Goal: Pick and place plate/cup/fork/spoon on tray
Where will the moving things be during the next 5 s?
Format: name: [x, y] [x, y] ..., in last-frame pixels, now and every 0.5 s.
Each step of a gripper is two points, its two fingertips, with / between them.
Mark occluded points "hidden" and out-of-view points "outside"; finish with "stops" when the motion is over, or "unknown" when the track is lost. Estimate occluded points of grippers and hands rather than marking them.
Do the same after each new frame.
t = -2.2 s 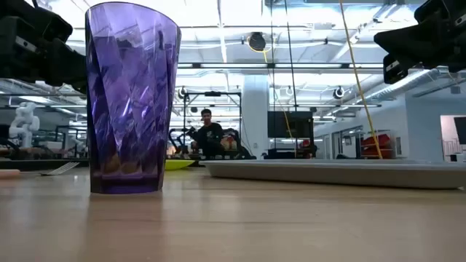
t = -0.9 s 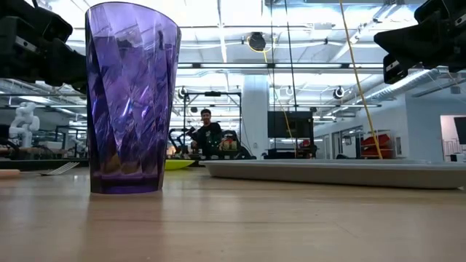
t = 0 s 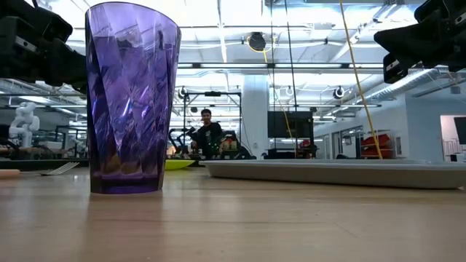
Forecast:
robot's left gripper: [111, 69]/[110, 68] [111, 69]/[110, 68] [111, 69]/[110, 68] [112, 45]/[111, 44] [113, 42]/[112, 41] [121, 66]/[121, 65] [130, 59]/[130, 58] [174, 53]/[175, 53] [206, 99]/[206, 98] [220, 126]/[220, 125] [228, 123]/[228, 123]
robot's right gripper: [380, 44]/[380, 44] [382, 18]/[382, 18] [382, 18]/[382, 19] [382, 18]/[382, 18] [382, 17]/[382, 17] [377, 22]/[377, 22] [380, 6]/[380, 6] stops

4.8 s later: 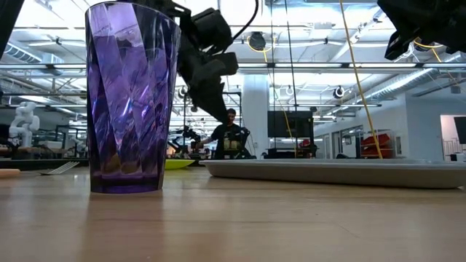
gray tray: [339, 173] [339, 173] [339, 173] [337, 173] [335, 173] [331, 171] [325, 167] [319, 163] [315, 164] [311, 167] [308, 171]
robot's left gripper: [228, 124]/[228, 123] [223, 145]/[224, 144] [222, 155]/[222, 155] [217, 158]/[221, 157] [214, 160]/[220, 160] [214, 162]/[216, 163] [214, 161]/[214, 162] [205, 163]/[205, 163] [203, 163]/[203, 163] [198, 164]/[198, 164] [199, 154]/[201, 155]

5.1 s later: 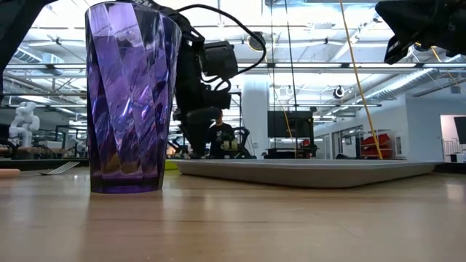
purple translucent cup: [131, 98] [131, 98] [131, 98] [131, 98] [129, 97] [114, 94] [83, 88] [79, 87] [67, 85] [51, 81] [38, 78]
gray tray: [307, 172] [307, 172] [307, 172] [313, 173] [321, 175] [315, 173] [303, 174] [301, 174] [298, 174] [294, 174] [291, 175]
lime green plate: [147, 164] [147, 164] [147, 164] [145, 164] [141, 164] [137, 164] [134, 164] [134, 164] [131, 164] [127, 164] [123, 164]
robot's left gripper: [200, 153]/[202, 155] [192, 156]/[197, 157] [192, 169]/[197, 169] [199, 170]/[200, 171] [198, 169]/[199, 169] [207, 166]/[207, 167] [207, 166]/[207, 167] [206, 166]/[205, 167] [205, 166]/[204, 167] [198, 168]/[197, 169] [194, 169]/[193, 170]
robot's right gripper: [380, 13]/[380, 13] [380, 13]/[380, 13] [379, 15]/[379, 15] [375, 20]/[375, 20] [373, 23]/[373, 23] [373, 23]/[373, 23] [373, 24]/[373, 24] [373, 25]/[373, 25] [373, 26]/[373, 26] stops

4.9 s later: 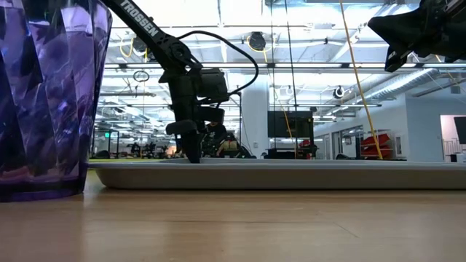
purple translucent cup: [39, 79] [36, 78] [36, 78] [36, 78] [36, 78] [36, 78] [36, 78] [36, 78] [36, 78] [29, 77] [25, 77]
gray tray: [291, 175] [289, 174] [288, 174] [288, 174] [288, 174] [288, 174] [288, 174] [288, 174] [290, 175] [280, 175] [279, 175]
robot's left gripper: [195, 169]/[193, 169] [197, 157]/[194, 161] [216, 132]/[213, 136] [233, 4]/outside [214, 2]/outside [185, 12]/[184, 2] [176, 16]/[178, 10] [173, 20]/[177, 15] [173, 23]/[176, 18] stops
robot's right gripper: [372, 29]/[372, 29] [372, 29]/[372, 29] [371, 30]/[371, 30] [366, 29]/[366, 29] [354, 54]/[354, 55] [389, 119]/[391, 120] [412, 150]/[420, 151] [406, 163]/[424, 165] [406, 172]/[425, 177] [393, 165]/[413, 173] [413, 161]/[431, 168]

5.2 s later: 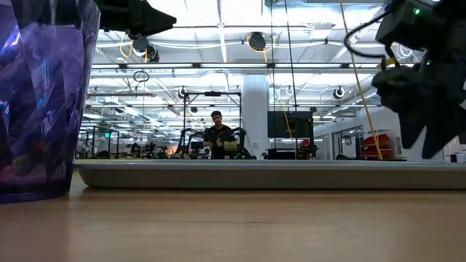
robot's left gripper: [173, 24]/[176, 20] [172, 19]/[176, 14] [167, 40]/[173, 38] [139, 78]/[150, 79] [153, 104]/[160, 106] [160, 93]/[167, 97] [171, 73]/[178, 76] [175, 61]/[183, 63] [178, 56]/[187, 56] [177, 65]/[185, 65] [179, 66]/[186, 67]
robot's right gripper: [404, 144]/[422, 153] [318, 56]/[322, 69] [327, 107]/[331, 112] [318, 102]/[322, 109] [369, 118]/[373, 130] [464, 96]/outside [441, 95]/outside outside outside outside outside

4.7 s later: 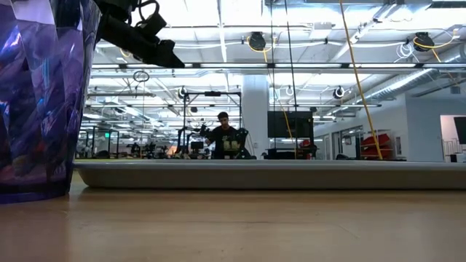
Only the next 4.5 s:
robot's left gripper: [177, 64]/[185, 65] [179, 70]/[186, 71] [175, 82]/[180, 84] [180, 74]/[185, 76] [180, 77]/[185, 78] [176, 86]/[180, 87] [177, 88]/[180, 88] stops
robot's right gripper: outside outside [309, 19]/[322, 33] outside outside outside outside outside outside outside

